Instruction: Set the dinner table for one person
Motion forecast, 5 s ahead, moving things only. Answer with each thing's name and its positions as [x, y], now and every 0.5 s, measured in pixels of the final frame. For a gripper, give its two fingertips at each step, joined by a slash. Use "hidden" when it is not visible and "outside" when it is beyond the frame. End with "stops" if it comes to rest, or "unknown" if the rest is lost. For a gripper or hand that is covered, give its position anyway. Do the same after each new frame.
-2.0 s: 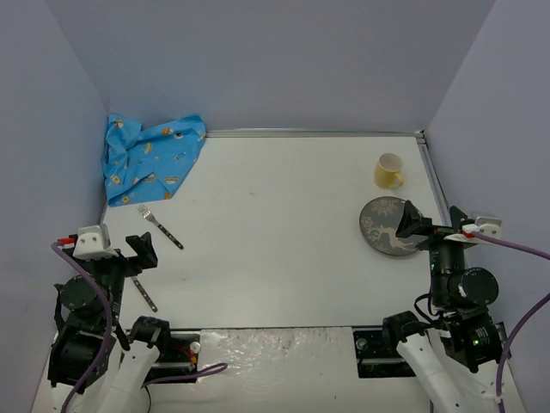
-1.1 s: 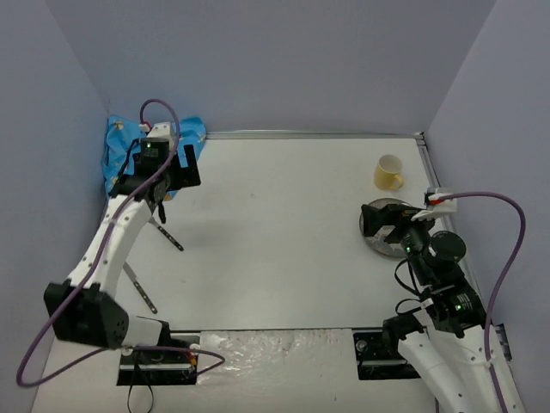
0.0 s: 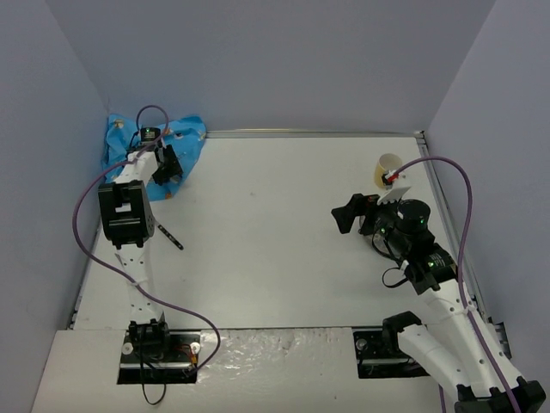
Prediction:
blue patterned cloth placemat: [150, 158] [155, 156] [245, 207] [245, 207] [245, 207] [245, 207] [245, 207] [246, 192] [247, 168] [253, 145] [260, 158]
robot's left gripper: [170, 181]/[180, 177] [205, 164]/[207, 164] [265, 212]/[279, 212] [221, 209]/[246, 208] [215, 228]/[237, 230] [212, 232]/[229, 234] [210, 234]/[212, 234] [177, 185]/[180, 184] [172, 136]/[174, 135] [181, 104]/[183, 103] [182, 157]/[184, 156]
robot's right gripper: [333, 210]/[362, 205] [330, 209]/[359, 205] [325, 208]/[354, 205] [302, 214]/[331, 214] [302, 230]/[326, 230] [305, 228]/[321, 228] [308, 228]/[310, 228] [333, 193]/[335, 193] [350, 138]/[353, 138] [345, 108]/[347, 108] [346, 153]/[348, 153]

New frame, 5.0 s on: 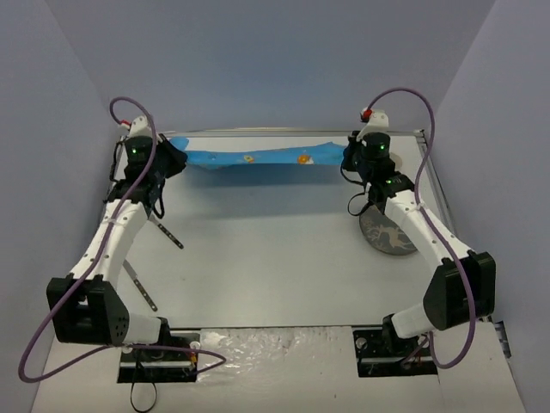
blue patterned cloth placemat: [260, 158] [262, 194] [262, 194] [263, 193] [261, 192] [250, 188] [237, 183] [230, 182] stops
robot's left gripper: [182, 157]/[184, 156] [184, 232]/[194, 224] [185, 194]/[214, 183] [205, 199]/[233, 195] [204, 194]/[230, 189] [181, 188]/[206, 180] [164, 184]/[189, 175] [141, 172]/[166, 164] [143, 178]/[161, 173] [150, 177]/[156, 175] [151, 173]/[153, 173]
robot's right gripper: [346, 153]/[348, 153] [337, 221]/[343, 223] [322, 194]/[351, 197] [312, 200]/[339, 201] [313, 200]/[327, 201] [297, 191]/[309, 191] [280, 192]/[297, 191] [292, 184]/[313, 181] [299, 202]/[320, 197] [299, 205]/[321, 201] [300, 207]/[322, 203]

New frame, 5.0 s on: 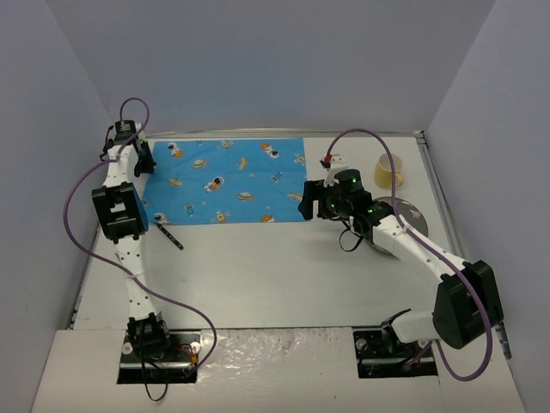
blue patterned cloth placemat: [229, 182] [213, 180] [207, 178] stops
black-handled fork: [160, 227] [160, 227] [160, 227] [160, 227] [160, 227] [160, 227] [160, 227] [158, 250] [157, 264] stops
robot's left gripper: [151, 173]/[152, 173] [135, 173]/[137, 172] [127, 172]/[129, 172] [118, 175]/[130, 170] [109, 178]/[132, 166] [150, 234]/[171, 222] [159, 238]/[168, 233] [160, 256]/[164, 254] [155, 275]/[168, 264] [197, 205]/[219, 199] [234, 200]/[253, 198]
robot's right gripper: [300, 207]/[322, 203] [300, 207]/[322, 203] [300, 209]/[321, 204] [299, 211]/[320, 206] [301, 211]/[322, 205] [304, 216]/[325, 210] [306, 221]/[328, 214] [308, 220]/[329, 213] [307, 220]/[328, 213] [310, 220]/[334, 217] [316, 219]/[345, 219]

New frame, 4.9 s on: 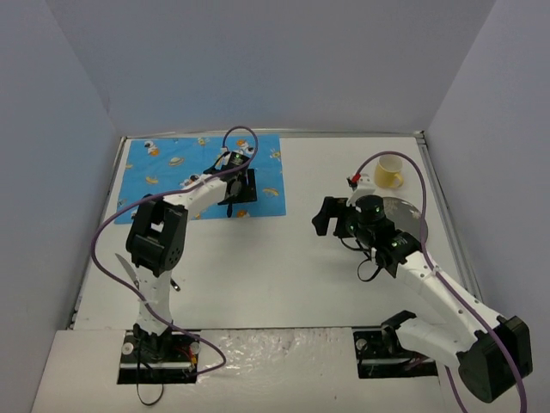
grey reindeer plate: [393, 226] [393, 226] [393, 226] [393, 226] [393, 226] [393, 226] [393, 226] [393, 226] [390, 225] [373, 215] [348, 214]
robot's left gripper: [230, 202]/[250, 199] [234, 203]/[253, 201] [234, 205]/[252, 203] [233, 206]/[251, 204] [229, 211]/[249, 210] [217, 186]/[249, 183] [199, 212]/[231, 211] [196, 216]/[227, 213] stops
robot's right gripper: [314, 219]/[341, 218] [319, 222]/[349, 222] [320, 221]/[350, 222] [320, 220]/[350, 222] [320, 220]/[350, 223] [358, 207]/[385, 224] [404, 229]/[422, 256] [410, 237]/[425, 260] [409, 234]/[418, 247] [403, 235]/[407, 240] [367, 228]/[371, 231]

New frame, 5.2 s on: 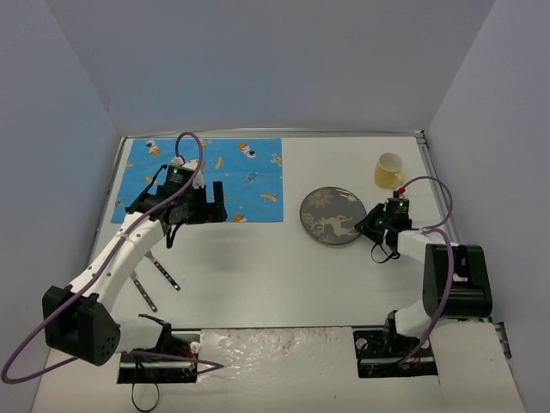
grey reindeer plate: [333, 216] [330, 214] [323, 213] [322, 213] [317, 202] [310, 192] [307, 193] [306, 191] [303, 197] [258, 191] [203, 165]
robot's left gripper: [194, 218]/[225, 216] [194, 224]/[226, 220] [196, 226]/[227, 222] [214, 223]/[241, 215] [235, 220]/[259, 210] [267, 202]/[287, 193] [277, 199]/[288, 193] [284, 194]/[287, 192] [283, 197]/[285, 196] [239, 194]/[241, 192] [180, 174]/[181, 171]
robot's right gripper: [357, 227]/[361, 230] [348, 219]/[357, 227] [347, 222]/[349, 223] [347, 218]/[348, 220] [344, 209]/[344, 210] [336, 201]/[337, 202] [333, 201]/[334, 203] [332, 201]/[333, 202] [329, 195]/[335, 207] [332, 195]/[350, 206] [333, 202]/[353, 210]

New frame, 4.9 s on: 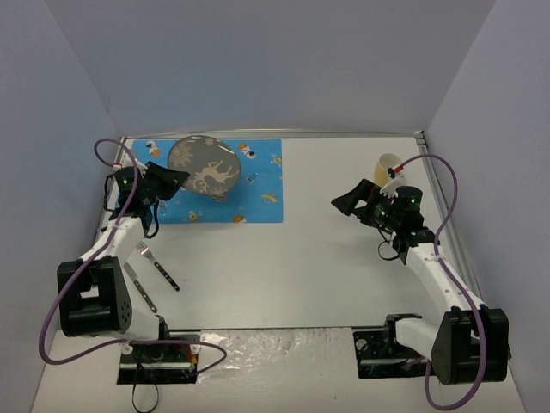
grey reindeer plate: [204, 165] [199, 165] [200, 169] [201, 173] [200, 176] stops
robot's left gripper: [187, 175]/[188, 172] [183, 175]/[183, 172] [185, 179]/[186, 176] [187, 183]/[188, 179] [185, 188]/[189, 174] [174, 197]/[184, 175] [155, 195]/[175, 173] [145, 205]/[177, 192] [148, 211]/[180, 201] stops
robot's right gripper: [333, 201]/[354, 209] [333, 204]/[353, 211] [333, 204]/[354, 211] [333, 205]/[354, 211] [333, 207]/[353, 214] [337, 207]/[359, 215] [358, 191]/[386, 200] [380, 172]/[409, 181] [380, 182]/[405, 183] [385, 180]/[399, 179] [388, 184]/[395, 184]

